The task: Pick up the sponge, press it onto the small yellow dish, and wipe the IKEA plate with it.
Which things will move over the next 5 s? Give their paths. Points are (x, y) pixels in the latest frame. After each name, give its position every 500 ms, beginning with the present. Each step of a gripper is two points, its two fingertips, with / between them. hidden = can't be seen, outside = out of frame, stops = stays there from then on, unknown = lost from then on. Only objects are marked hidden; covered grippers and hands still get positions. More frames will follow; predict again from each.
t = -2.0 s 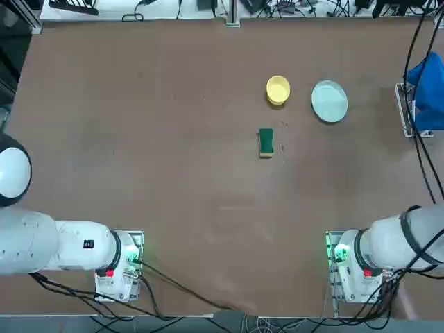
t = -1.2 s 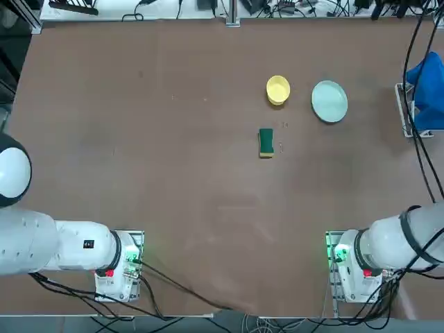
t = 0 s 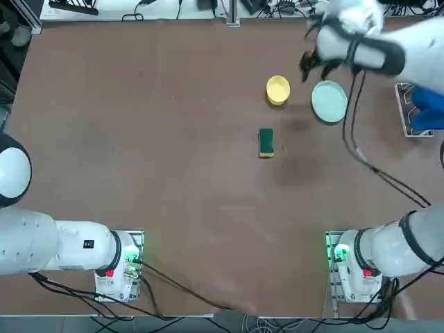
green and yellow sponge: (266, 143) (266, 143) (266, 143) (266, 143) (266, 143) (267, 143) (268, 138) (271, 126) (279, 105) (284, 87) (282, 89)
black robot gripper: (304, 81)/(323, 79) (274, 114)/(293, 114) (259, 136)/(278, 136) (258, 146)/(275, 146) (260, 149)/(274, 149) (263, 149)/(271, 149) (265, 144)/(271, 144) (268, 132)/(274, 132) (276, 110)/(281, 110) (281, 92)/(287, 92) (279, 95)/(284, 95)

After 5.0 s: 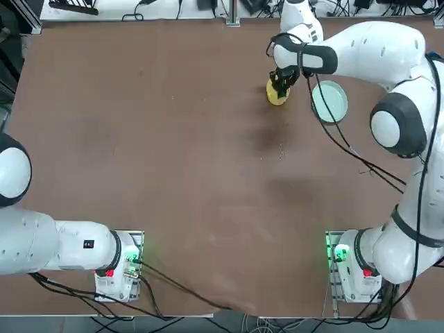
green and yellow sponge: (282, 89) (280, 91) (279, 92) (279, 92) (279, 93) (279, 93) (279, 92) (285, 85) (298, 75) (316, 73) (328, 96)
black robot gripper: (279, 95)/(284, 95) (277, 96)/(283, 96) (277, 97)/(282, 97) (276, 97)/(282, 97) (276, 98)/(282, 98) (276, 98)/(282, 98) (276, 96)/(281, 96) (282, 89)/(288, 90) (295, 78)/(301, 79) (314, 76)/(319, 78) (326, 99)/(332, 101)

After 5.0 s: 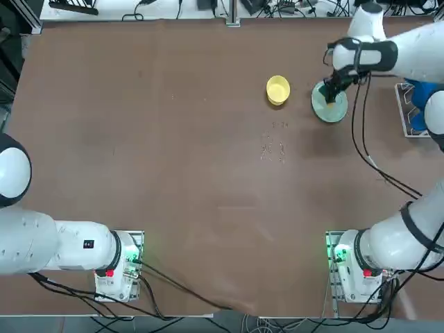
green and yellow sponge: (328, 96) (330, 106) (333, 109) (337, 107) (339, 99) (334, 92) (326, 89) (325, 95) (324, 101) (324, 106) (331, 108)
black robot gripper: (326, 99)/(332, 101) (327, 110)/(332, 112) (332, 112)/(336, 115) (336, 110)/(341, 113) (338, 103)/(342, 106) (332, 95)/(336, 98) (324, 93)/(329, 96) (323, 99)/(328, 102) (321, 105)/(326, 108) (322, 110)/(327, 113) (329, 112)/(333, 116)

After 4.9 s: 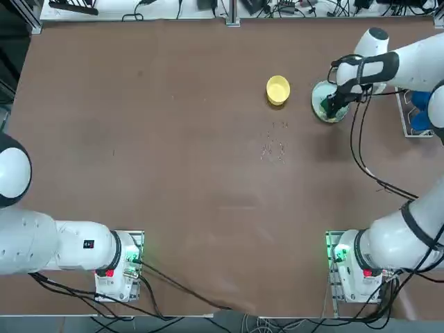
green and yellow sponge: (328, 109) (338, 107) (338, 99) (328, 93) (321, 93) (318, 98) (320, 104) (323, 106) (327, 102) (330, 98) (331, 94)
black robot gripper: (327, 113)/(331, 117) (336, 110)/(341, 114) (336, 103)/(340, 107) (326, 97)/(330, 101) (318, 97)/(322, 100) (314, 102)/(318, 105) (317, 108)/(321, 111) (321, 111)/(325, 115) (324, 107)/(329, 110) (328, 102)/(332, 105) (330, 97)/(334, 101)

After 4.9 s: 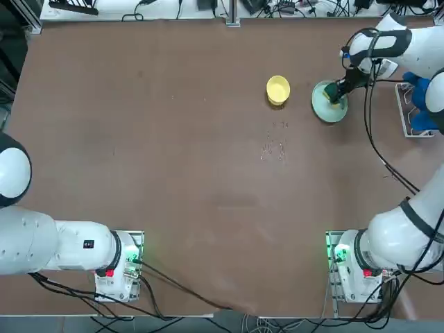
green and yellow sponge: (332, 95) (328, 91) (323, 86) (314, 89) (289, 113) (278, 129) (271, 142) stops
black robot gripper: (331, 99)/(335, 102) (326, 94)/(330, 98) (321, 90)/(325, 94) (311, 94)/(315, 97) (286, 119)/(292, 120) (275, 135)/(281, 135) (268, 148)/(274, 148) (266, 148)/(278, 148) (267, 126)/(283, 129) (275, 88)/(292, 94) (296, 48)/(314, 55)

